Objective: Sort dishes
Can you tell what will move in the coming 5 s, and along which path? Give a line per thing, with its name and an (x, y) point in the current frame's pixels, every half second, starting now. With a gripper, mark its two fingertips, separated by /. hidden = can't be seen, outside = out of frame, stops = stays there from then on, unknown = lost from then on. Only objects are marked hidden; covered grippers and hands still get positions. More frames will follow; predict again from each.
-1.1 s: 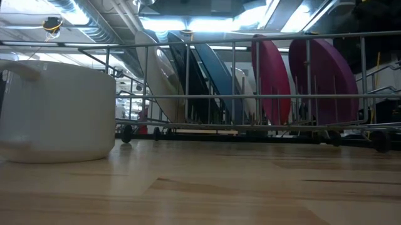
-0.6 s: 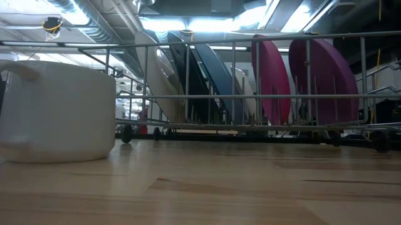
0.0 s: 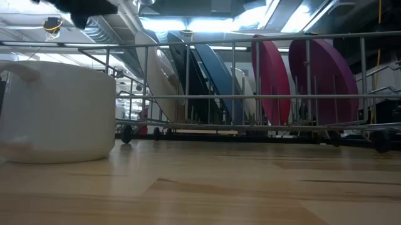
robot's left gripper: (120, 10)/(119, 9) (103, 30)/(103, 29) (102, 41)/(101, 41) (101, 47)/(101, 47) (100, 58)/(100, 58) stops
robot's right gripper: (363, 40)/(365, 47) (355, 53)/(357, 59) (322, 45)/(323, 52) (318, 67)/(318, 73) stops

